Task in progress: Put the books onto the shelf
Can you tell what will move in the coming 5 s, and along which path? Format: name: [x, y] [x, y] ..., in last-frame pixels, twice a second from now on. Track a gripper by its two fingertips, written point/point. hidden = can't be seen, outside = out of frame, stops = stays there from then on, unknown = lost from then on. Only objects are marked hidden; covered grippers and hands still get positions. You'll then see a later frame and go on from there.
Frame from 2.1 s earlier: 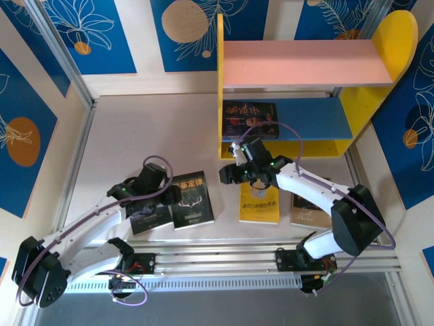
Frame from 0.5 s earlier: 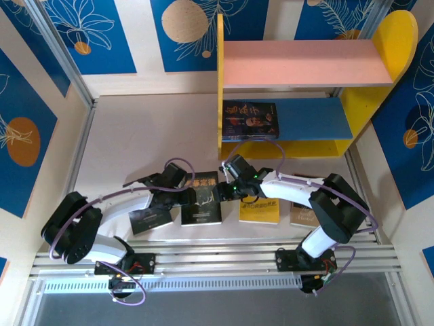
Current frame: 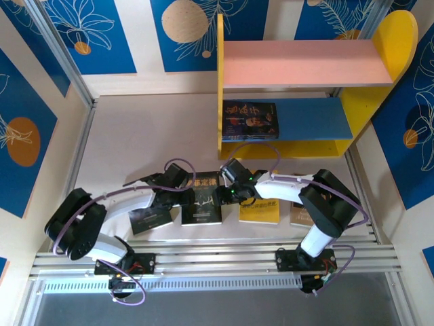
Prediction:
black book with antler cover: [200, 198] [199, 198] [197, 197] [197, 197] [199, 196] [203, 193] [207, 191] [208, 190] [210, 190] [202, 175] [189, 152]
robot's left gripper: [178, 201]/[191, 200] [179, 202]/[192, 200] [180, 201]/[193, 199] [182, 201]/[196, 200] [184, 202]/[198, 201] [204, 191]/[217, 190] [203, 191]/[213, 191] [200, 192]/[204, 192] [201, 192]/[205, 193] [196, 181]/[200, 181] [185, 155]/[189, 154]
robot's right gripper: [215, 200]/[225, 198] [215, 200]/[219, 199] [215, 199]/[217, 199] [215, 199]/[216, 199] [216, 197]/[218, 197] [215, 196]/[217, 196] [214, 196]/[218, 196] [213, 196]/[221, 195] [221, 189]/[233, 188] [221, 179]/[235, 180] [215, 170]/[226, 180]

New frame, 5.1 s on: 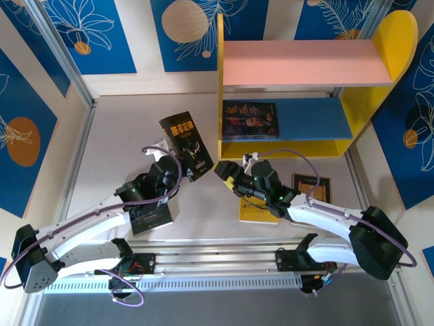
black book with antler cover: [186, 147] [193, 142] [192, 143] [197, 143] [204, 146] [215, 152] [227, 155] [238, 159] [241, 160] [243, 164] [237, 162]
robot's left gripper: [184, 154]/[188, 152] [194, 152]/[197, 150] [194, 154]/[197, 152] [197, 156]/[199, 154] [196, 159]/[203, 154] [170, 145]/[184, 138] [197, 160]/[212, 160] [209, 168]/[221, 167] [216, 170]/[221, 168] [218, 170]/[220, 169] [213, 169]/[214, 169]
robot's right gripper: [214, 167]/[224, 178] [210, 159]/[217, 173] [209, 157]/[213, 170] [214, 156]/[217, 166] [221, 158]/[222, 160] [240, 165]/[241, 167] [257, 163]/[258, 164] [263, 161]/[263, 161] [263, 161]/[264, 162] [262, 166]/[264, 168] [260, 171]/[264, 175]

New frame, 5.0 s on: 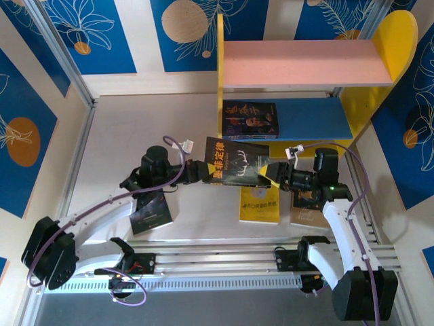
black book with antler cover: [237, 162] [234, 160] [245, 153] [256, 145] [261, 133] [264, 119] [263, 117] [261, 119] [261, 120] [257, 120] [254, 120]
robot's left gripper: [213, 169]/[214, 169] [211, 168]/[212, 167] [212, 170]/[218, 169] [209, 166]/[216, 165] [203, 168]/[211, 167] [195, 168]/[203, 167] [194, 169]/[202, 168] [193, 171]/[202, 170] stops
robot's right gripper: [260, 171]/[264, 175] [257, 176]/[261, 180] [262, 174]/[263, 175] [280, 163]/[280, 164] [288, 143]/[288, 144] [287, 131]/[288, 132] [281, 128]/[282, 129] [284, 129]/[288, 133] [288, 124]/[294, 128] [282, 124]/[286, 126] [277, 123]/[281, 125]

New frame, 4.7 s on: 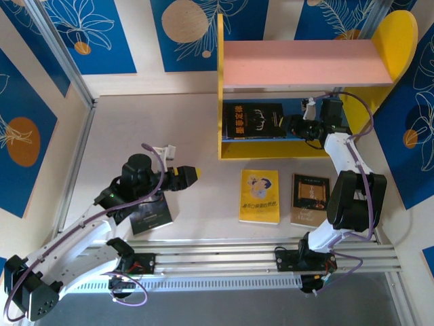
robot's right gripper: [279, 123]/[284, 125] [276, 122]/[280, 124] [279, 122]/[283, 124] [276, 122]/[279, 124] [274, 121]/[278, 122] [274, 120]/[277, 121] [274, 120]/[277, 121] [273, 119]/[277, 120] [271, 118]/[277, 121] [270, 118]/[278, 121] [271, 114]/[280, 117]

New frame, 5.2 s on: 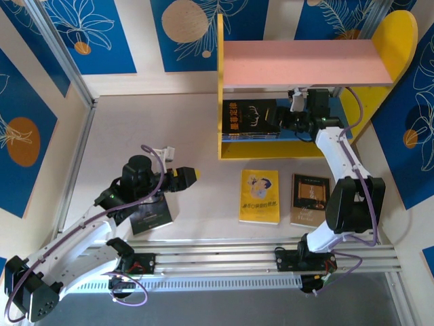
yellow book with cartoon cover: [259, 196] [259, 196] [259, 196] [258, 196] [249, 198] [237, 200] [226, 203] [214, 203] [209, 202] stops
robot's left gripper: [189, 174]/[198, 172] [168, 185]/[182, 182] [161, 193]/[175, 189] [173, 195]/[187, 192] [180, 196]/[193, 193] [183, 197]/[196, 194] [189, 201]/[202, 199] [191, 201]/[203, 199] [191, 201]/[203, 199] [191, 199]/[198, 198] [197, 195]/[203, 194]
robot's right gripper: [267, 116]/[277, 118] [269, 140]/[280, 142] [268, 177]/[281, 181] [268, 186]/[282, 190] [250, 187]/[262, 191] [229, 187]/[241, 189] [235, 205]/[248, 205] [223, 206]/[234, 206] [222, 206]/[227, 207] stops

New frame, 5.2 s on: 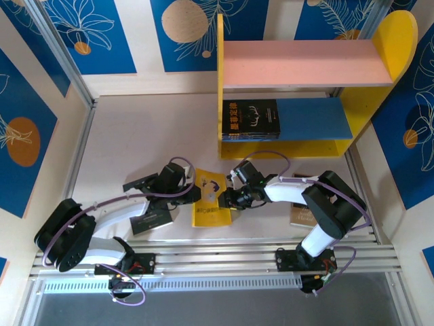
yellow book with cartoon cover: [211, 198] [205, 192] [206, 150] [209, 118] [213, 112] [213, 113] [214, 114] [214, 112] [221, 115] [226, 125] [230, 136]
robot's left gripper: [199, 195]/[201, 195] [196, 189]/[199, 189] [194, 147]/[197, 148] [192, 112]/[194, 113] [202, 124]/[205, 125] [203, 124]/[205, 125] [202, 124]/[204, 125] [199, 123]/[201, 124] [194, 120]/[205, 121] [175, 127]/[191, 128] [191, 146]/[203, 153]
robot's right gripper: [219, 206]/[226, 207] [225, 194]/[236, 195] [241, 175]/[252, 176] [239, 160]/[248, 160] [232, 158]/[238, 154] [224, 162]/[230, 157] [225, 155]/[229, 147] [228, 148]/[230, 144] [236, 148]/[237, 147] [256, 143]/[257, 142] [257, 156]/[258, 155]

